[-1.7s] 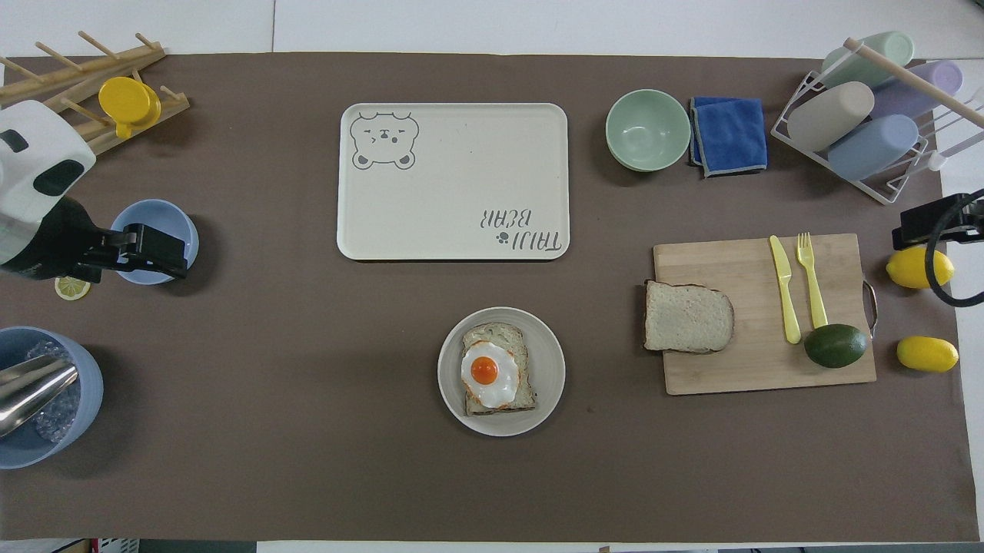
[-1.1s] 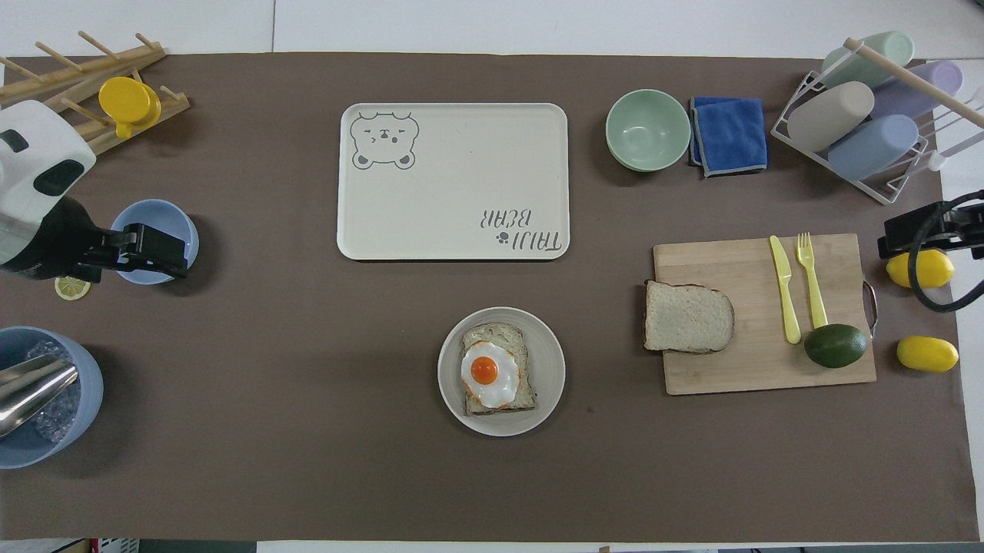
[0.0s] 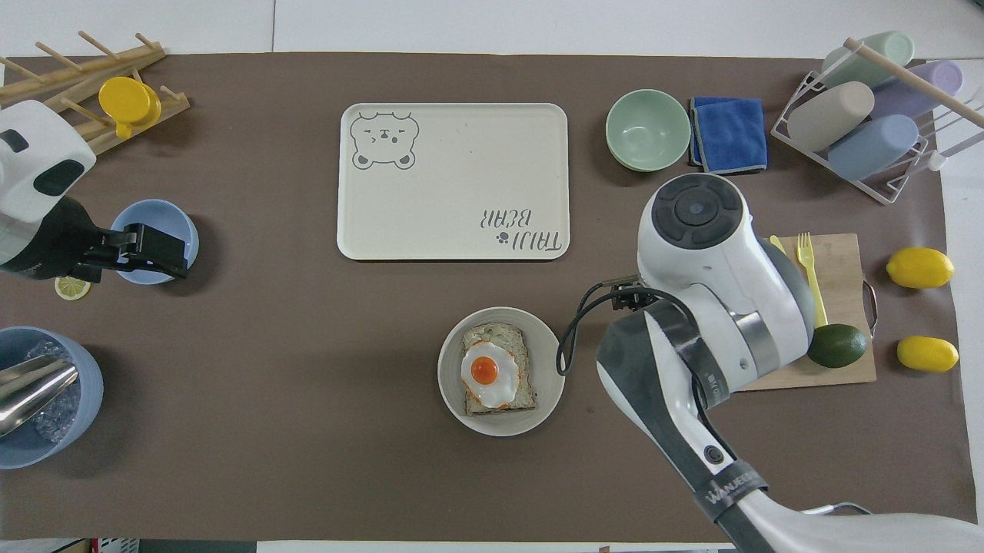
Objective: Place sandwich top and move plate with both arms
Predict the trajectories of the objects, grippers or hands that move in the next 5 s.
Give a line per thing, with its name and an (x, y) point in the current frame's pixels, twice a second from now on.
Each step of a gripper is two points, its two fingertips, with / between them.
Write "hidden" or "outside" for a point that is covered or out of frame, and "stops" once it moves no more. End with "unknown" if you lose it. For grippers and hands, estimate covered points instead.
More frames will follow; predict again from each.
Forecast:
plain bread slice: hidden hidden (687, 318) (687, 318) (690, 315) (598, 333) (527, 352) (502, 359) stops
robot's right gripper: (702, 293)/(639, 302) (695, 315)/(637, 326) (687, 321)/(636, 333) (691, 320)/(641, 333) (672, 324)/(654, 329) (627, 329)/(621, 332) (524, 364)/(518, 367) (495, 371)/(490, 374) (492, 375)/(471, 386) (538, 333)/(477, 350) (791, 284)/(712, 285)

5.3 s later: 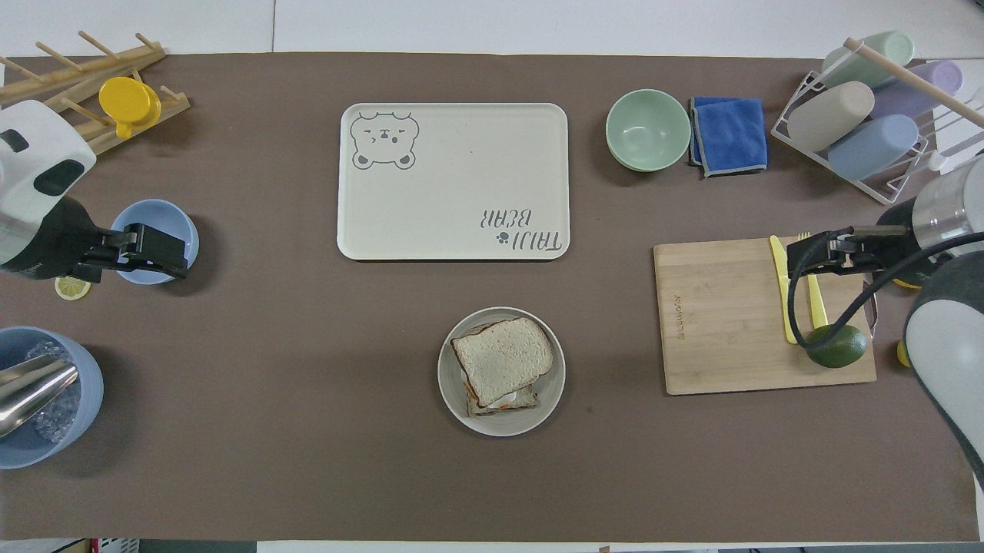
plain bread slice: (503, 359) (503, 359) (503, 359) (503, 359) (503, 359) (503, 359) (503, 359) (503, 359) (503, 360) (503, 363) (498, 334)
round white plate: (501, 372) (501, 372) (501, 372) (501, 372) (501, 372) (501, 372) (501, 372) (501, 372) (501, 372) (499, 375) (492, 347)
bread slice with fried egg: (497, 370) (497, 370) (497, 370) (497, 370) (497, 370) (497, 370) (497, 370) (497, 370) (496, 371) (496, 374) (489, 345)
robot's left gripper: (178, 266)/(97, 272) (178, 266)/(97, 272) (179, 267)/(98, 272) (177, 268)/(95, 272) (246, 284)/(169, 288) (385, 341)/(322, 344) (442, 375)/(387, 385) (456, 389)/(414, 399) (458, 392)/(429, 399) (449, 391)/(444, 392) (447, 377)/(444, 378)
robot's right gripper: (875, 271)/(795, 268) (894, 268)/(814, 271) (889, 266)/(811, 274) (913, 256)/(832, 265) (929, 244)/(846, 254) (926, 240)/(843, 250) (933, 238)/(849, 247) stops

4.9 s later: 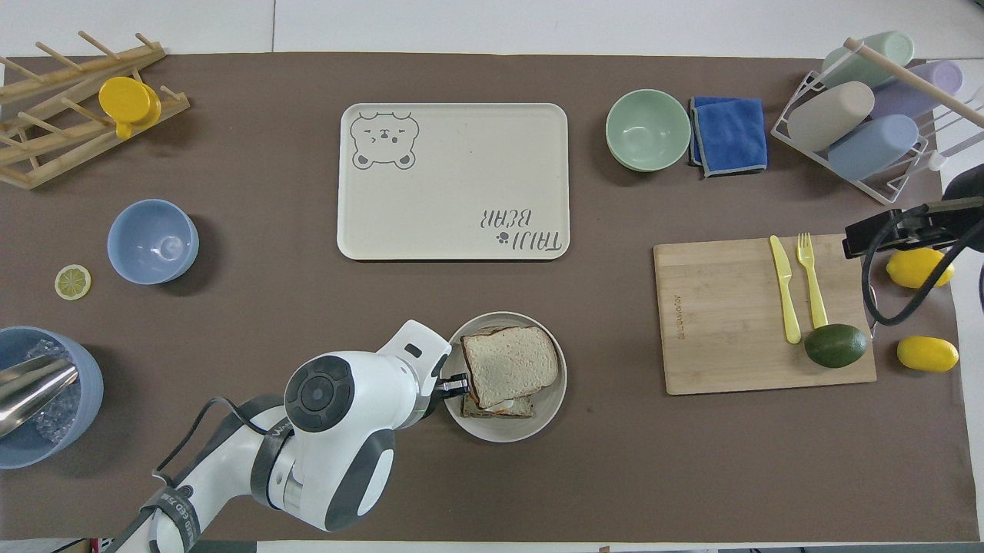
plain bread slice: (509, 366) (467, 249) (440, 177) (440, 163) stops
round white plate: (503, 378) (464, 264) (436, 192) (434, 179) stops
bread slice with fried egg: (500, 375) (459, 263) (433, 192) (430, 179) stops
robot's left gripper: (449, 388)/(446, 388) (404, 283)/(402, 284) (378, 194)/(376, 195) (379, 190)/(377, 191) (387, 187)/(360, 196) (312, 152)/(259, 170) (204, 171)/(133, 186) (156, 244)/(75, 258) (185, 261)/(111, 270) (177, 261)/(101, 270) (165, 264)/(85, 273)

